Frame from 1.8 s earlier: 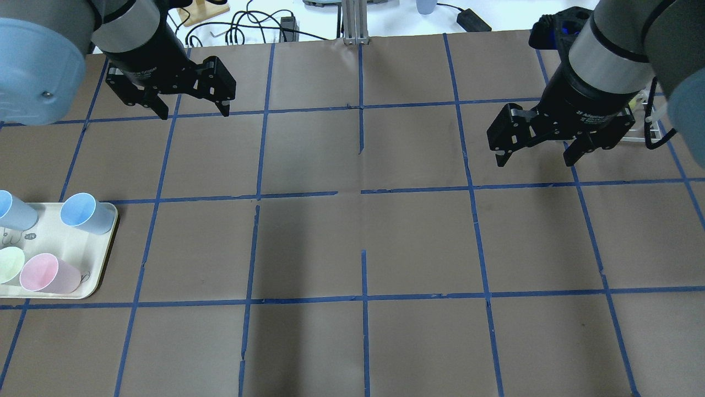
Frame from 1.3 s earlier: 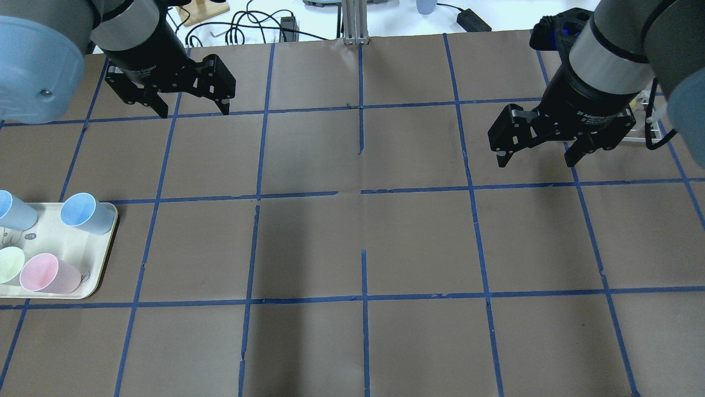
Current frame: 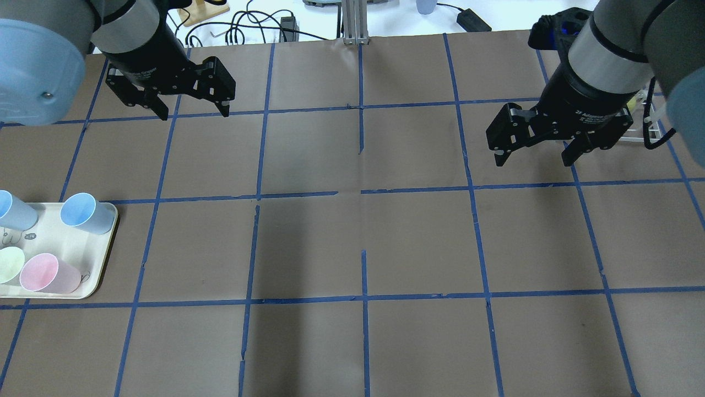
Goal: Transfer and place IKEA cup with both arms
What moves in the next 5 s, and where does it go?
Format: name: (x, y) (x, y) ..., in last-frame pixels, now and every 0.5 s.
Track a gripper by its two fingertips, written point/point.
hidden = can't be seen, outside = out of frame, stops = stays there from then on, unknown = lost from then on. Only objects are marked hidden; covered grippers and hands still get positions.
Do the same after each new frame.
robot's right gripper: (501, 160)/(562, 160) (501, 160)/(562, 160) (534, 148)/(593, 144) (584, 124)/(636, 112) (610, 103)/(656, 88) (623, 98)/(664, 84) (618, 98)/(657, 84) (611, 101)/(648, 88) (604, 104)/(640, 91) (600, 107)/(636, 95) (600, 108)/(635, 96)

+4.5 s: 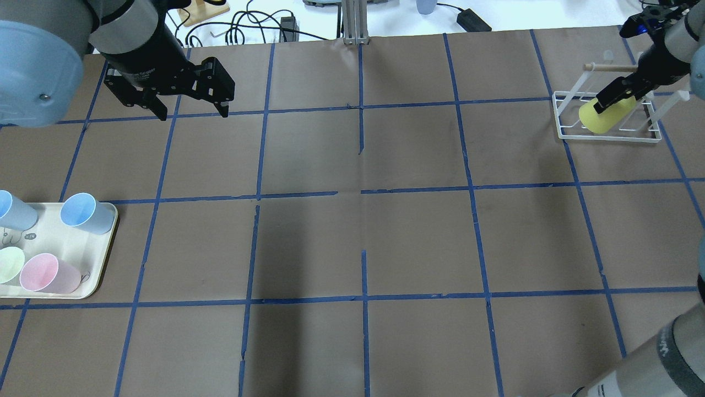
yellow plastic cup: (606, 112) (606, 112) (604, 113) (602, 114) (601, 114) (600, 111) (607, 103) (621, 100) (636, 97) (581, 91) (496, 84)
robot's left gripper: (167, 117)/(223, 113) (167, 117)/(223, 113) (167, 116)/(223, 113) (167, 116)/(222, 112) (167, 116)/(223, 112) (167, 116)/(223, 112) (166, 116)/(222, 112) (166, 116)/(222, 113) (168, 117)/(223, 113) (207, 122)/(256, 107) (268, 127)/(301, 95)
robot's right gripper: (600, 107)/(636, 95) (600, 108)/(635, 96) (599, 110)/(632, 99) (600, 111)/(629, 101) (600, 114)/(629, 104) (602, 114)/(627, 105) (610, 106)/(636, 98) (626, 105)/(653, 96) (645, 101)/(674, 92) (602, 96)/(629, 86) (491, 88)/(510, 88)

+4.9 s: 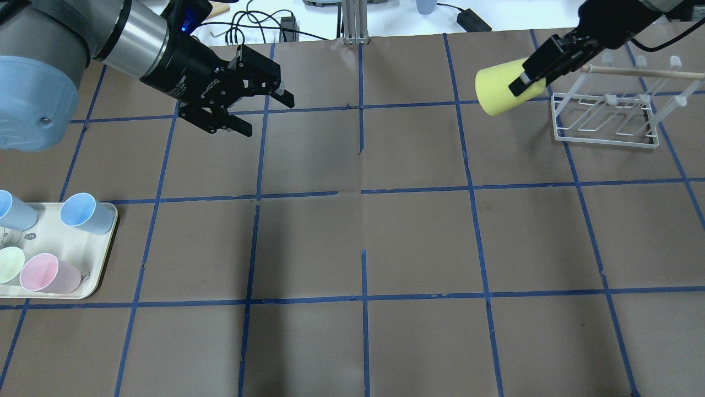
yellow plastic cup: (509, 86) (460, 79) (432, 73) (422, 79) (409, 88) (392, 94) (383, 98) (379, 94) (365, 89) (335, 88) (288, 102)
robot's left gripper: (253, 130)/(291, 103) (305, 119)/(323, 74) (329, 120)/(336, 75) (343, 114)/(348, 63) (358, 94)/(367, 43) (376, 93)/(386, 46) (390, 80)/(394, 66) (389, 72)/(390, 68) (383, 66)/(384, 63) (344, 66)/(345, 63) (313, 88)/(315, 87)
robot's right gripper: (513, 91)/(535, 86) (459, 81)/(472, 93) (441, 68)/(447, 93) (433, 76)/(438, 102) (417, 85)/(423, 111) (404, 92)/(410, 118) (394, 91)/(401, 118) (397, 87)/(405, 119) (411, 75)/(421, 117) (457, 83)/(469, 126) (480, 89)/(510, 126)

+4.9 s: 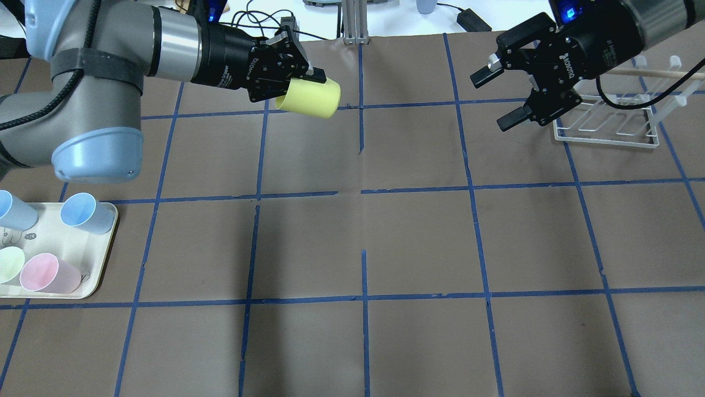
yellow plastic cup: (308, 96) (232, 119) (155, 143) (95, 161) (40, 179) (37, 195) (46, 211) stops
robot's left gripper: (321, 79)/(323, 77) (274, 125)/(277, 124) (183, 156)/(185, 157) (81, 178)/(82, 180) (39, 194)/(40, 196) (43, 208)/(44, 209) (47, 219)/(50, 226) (29, 206)/(40, 229) (23, 176)/(47, 195) (70, 154)/(112, 168) (144, 149)/(197, 156)
robot's right gripper: (472, 85)/(497, 125) (509, 101)/(555, 131) (512, 116)/(574, 130) (485, 130)/(546, 137) (483, 135)/(543, 141) (489, 137)/(548, 143) (491, 162)/(552, 171) (498, 157)/(559, 165) (501, 152)/(562, 163) stops

